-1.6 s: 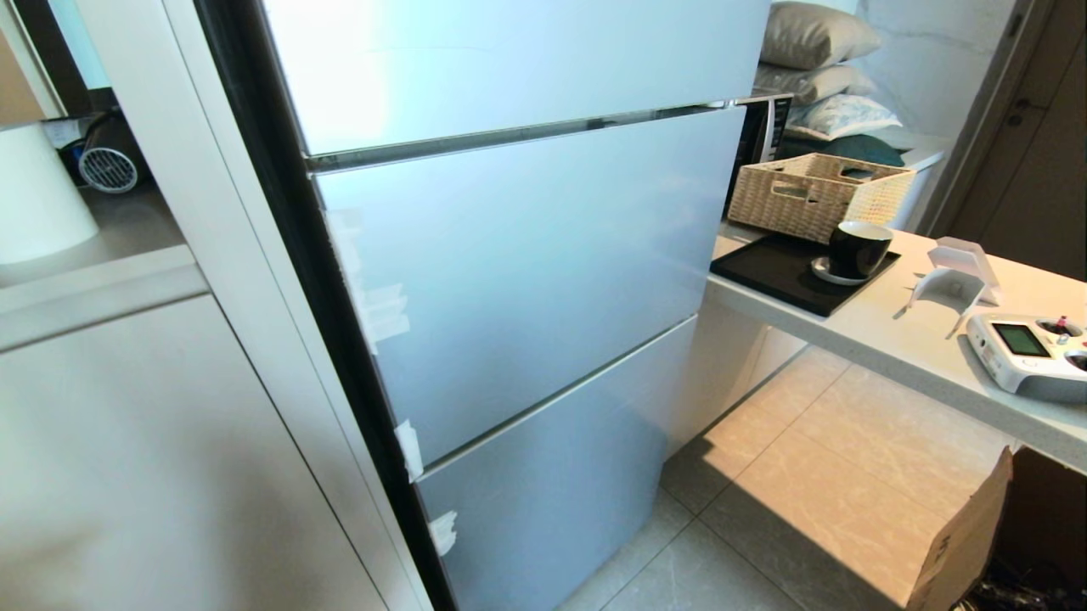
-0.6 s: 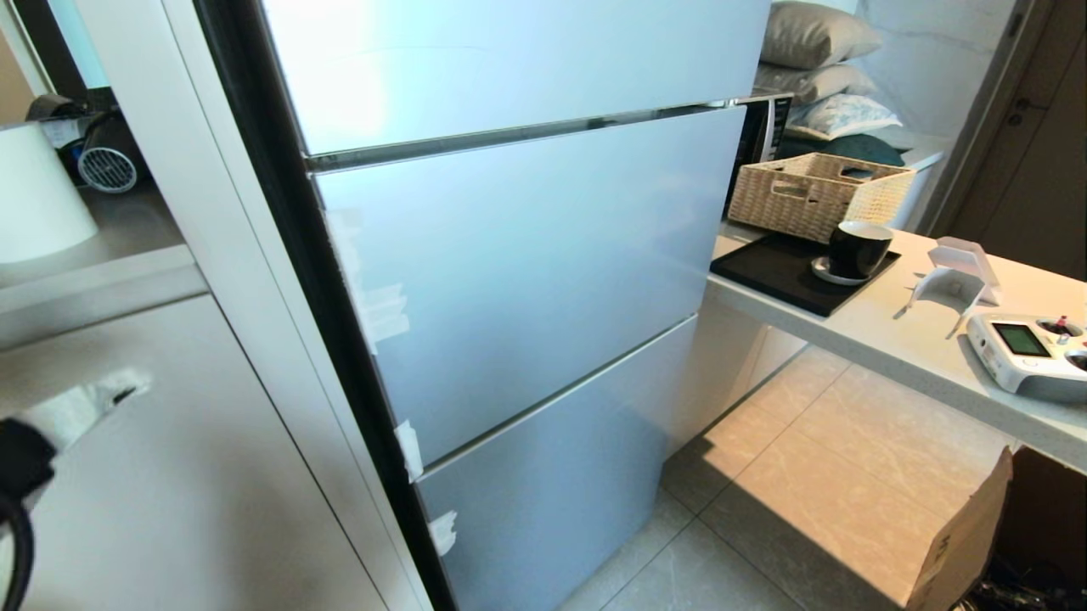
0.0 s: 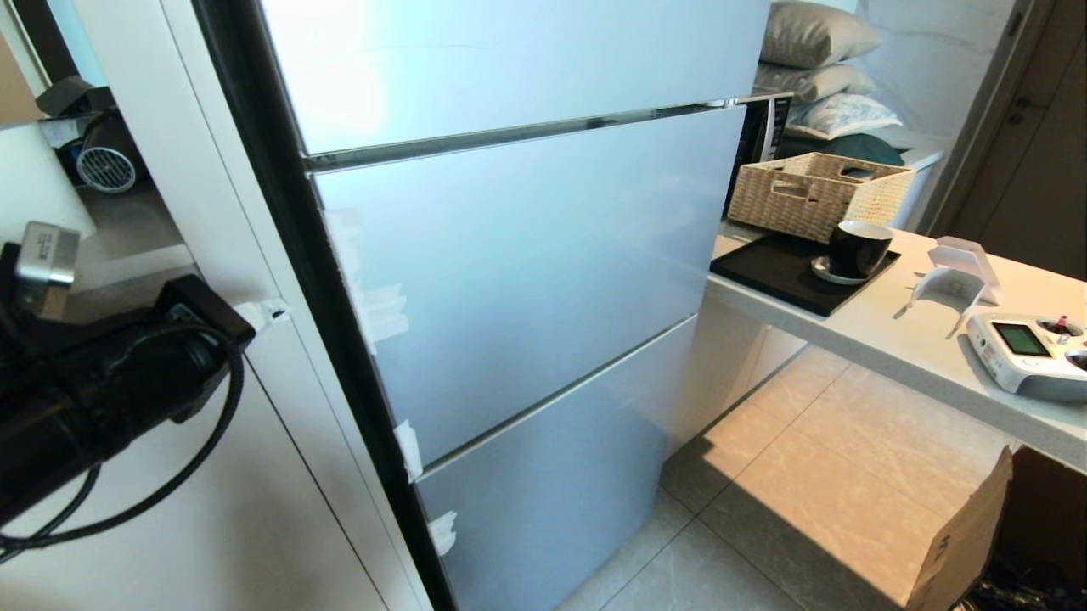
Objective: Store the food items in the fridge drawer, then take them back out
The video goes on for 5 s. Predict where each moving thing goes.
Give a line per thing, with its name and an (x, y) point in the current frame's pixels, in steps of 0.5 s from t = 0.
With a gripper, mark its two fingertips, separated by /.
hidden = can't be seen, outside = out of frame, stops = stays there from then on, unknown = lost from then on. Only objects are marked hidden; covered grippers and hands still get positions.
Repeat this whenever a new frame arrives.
silver fridge door: (530, 265) (530, 265) (530, 265) (531, 265) (537, 273) (554, 292) (645, 315) (831, 340) (893, 318) (899, 293) (899, 289)
robot's left gripper: (269, 290)/(271, 287) (297, 253)/(299, 250) (328, 249)/(330, 247) (356, 255)/(358, 253) (372, 268)/(374, 266) (390, 289)/(392, 287) (412, 438)/(413, 438) (267, 418)/(268, 418) (13, 454)/(17, 453) outside outside

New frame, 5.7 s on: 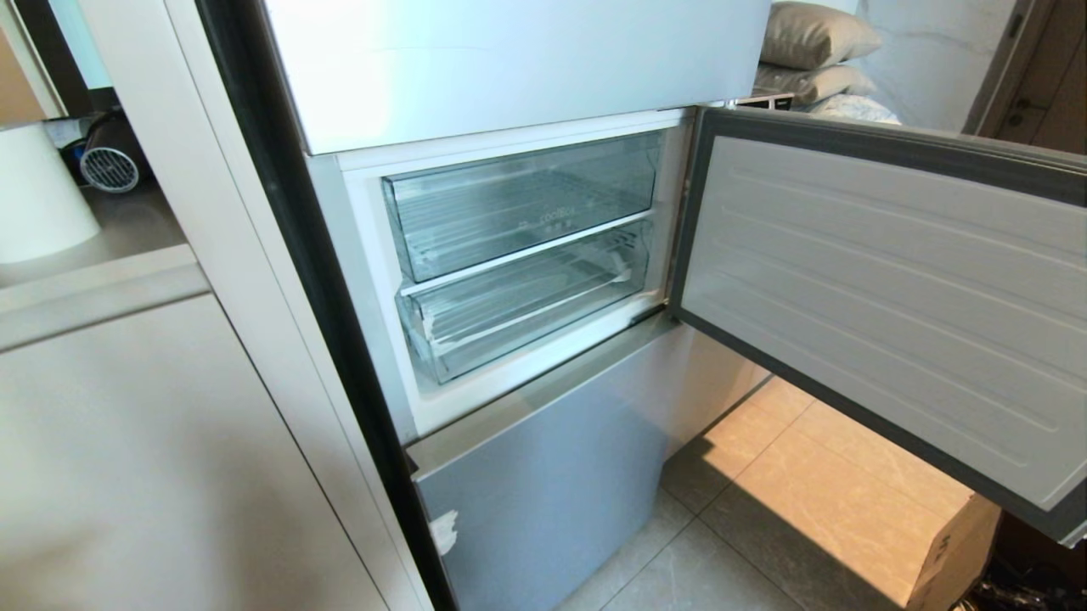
silver fridge door: (899, 297) (899, 297) (926, 304) (1005, 303) (1063, 387) (1071, 403) (1072, 404) (1073, 404) (1073, 404) hidden hidden
clear plastic fridge drawer: (527, 299) (527, 299) (556, 296) (699, 304) (857, 327) (882, 332) stops
robot's right gripper: outside outside outside outside outside outside (953, 457)/(991, 455) (815, 360)/(871, 356) (750, 347)/(813, 342) (738, 330)/(805, 327) (724, 327)/(792, 323)

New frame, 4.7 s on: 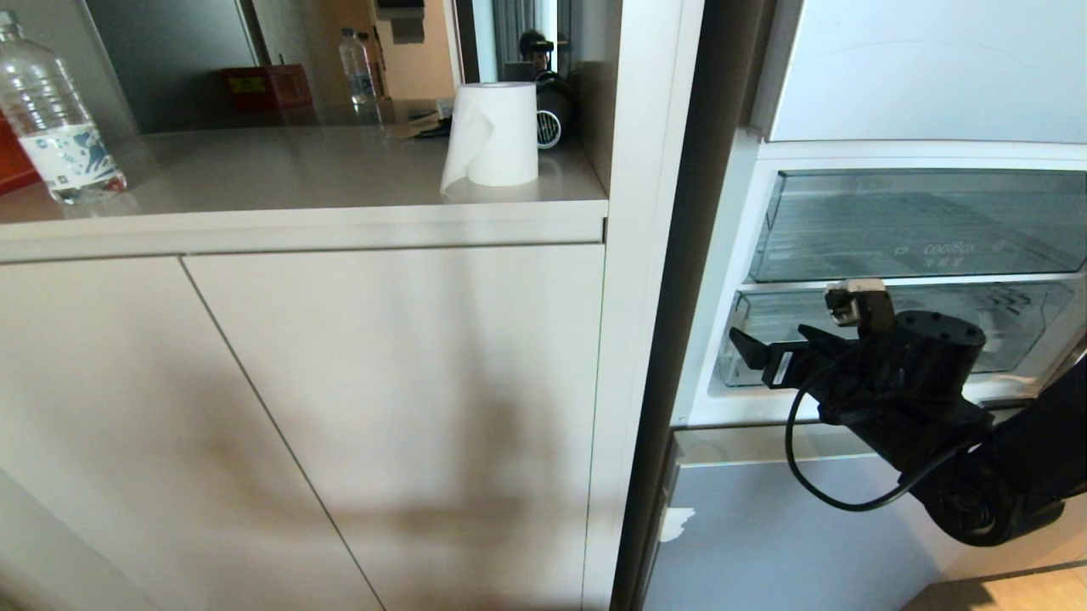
clear plastic fridge drawer: (883, 333) (883, 333) (883, 333) (889, 337) (909, 348) (919, 356) (919, 356) (919, 356) (924, 360) (937, 374) (958, 399)
robot's right gripper: (731, 329)/(799, 325) (725, 324)/(782, 321) (729, 322)/(731, 322) (735, 333)/(738, 333) (762, 373)/(765, 373) (788, 412)/(832, 410) (880, 366)/(928, 366) (891, 336)/(893, 336) (853, 321)/(855, 321) (906, 358)/(908, 358) (933, 358)/(935, 358)

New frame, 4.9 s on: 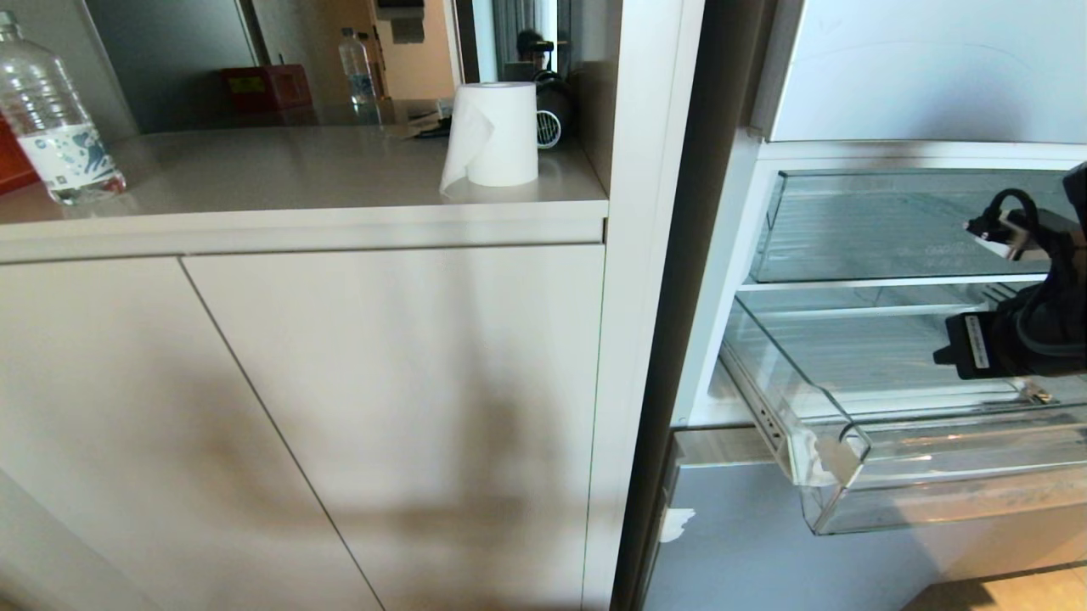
silver fridge door: hidden hidden hidden hidden hidden hidden hidden hidden hidden (1028, 297) (970, 295)
clear plastic fridge drawer: (958, 399) (958, 399) (964, 409) (972, 419) (975, 424) (975, 424) (975, 424) (975, 424) (975, 424) (873, 395) (713, 360)
robot's right gripper: (931, 354)/(933, 354) (958, 393)/(960, 393) (996, 418)/(998, 418) (1012, 457)/(1015, 457) (1026, 421)/(1028, 421) (1065, 345)/(1068, 346) outside outside outside stops

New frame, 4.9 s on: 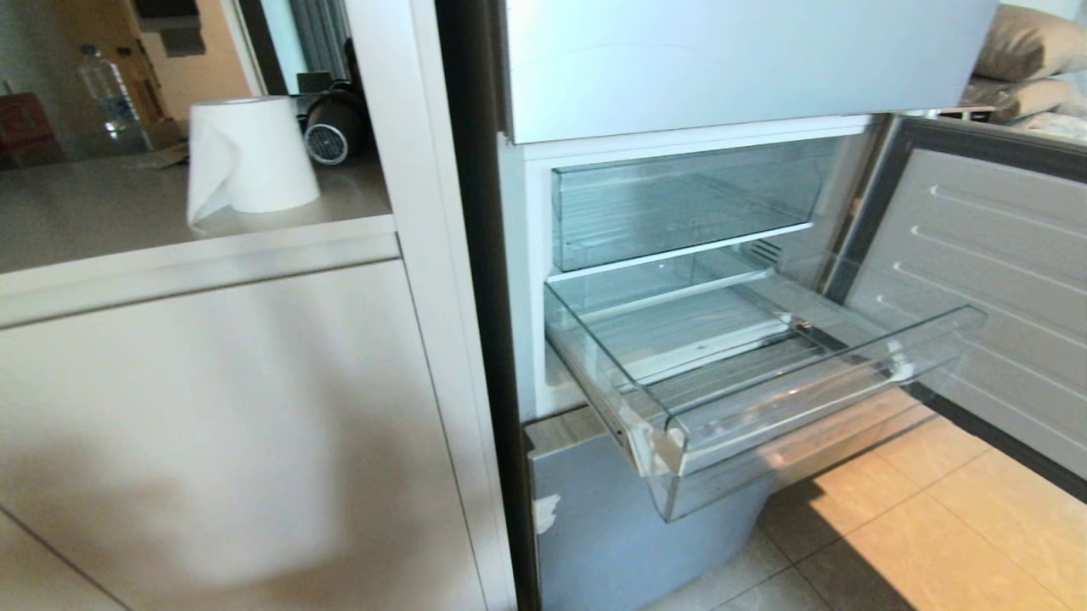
silver fridge door: (982, 297) (900, 283) (868, 275) stops
clear plastic fridge drawer: (734, 362) (582, 350) (547, 351) stops

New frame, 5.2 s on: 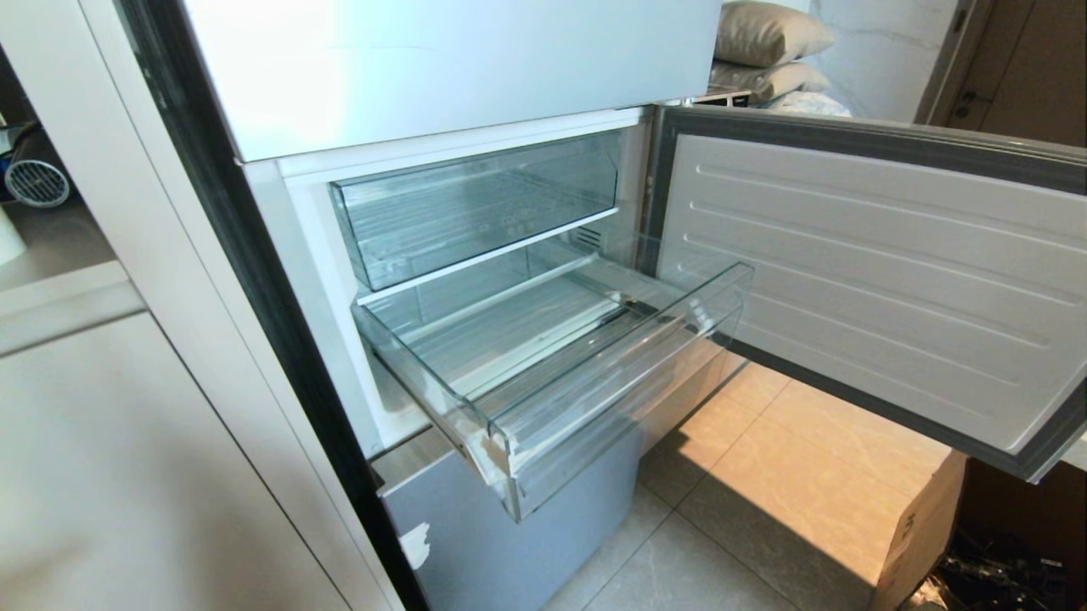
silver fridge door: (868, 275) (868, 275) (868, 275) (868, 275) (868, 275) (868, 275) (868, 275) (868, 275) (868, 275) (873, 276) (944, 289)
clear plastic fridge drawer: (547, 351) (547, 351) (547, 351) (547, 351) (547, 351) (547, 351) (547, 351) (547, 351) (547, 351) (553, 351) (639, 351)

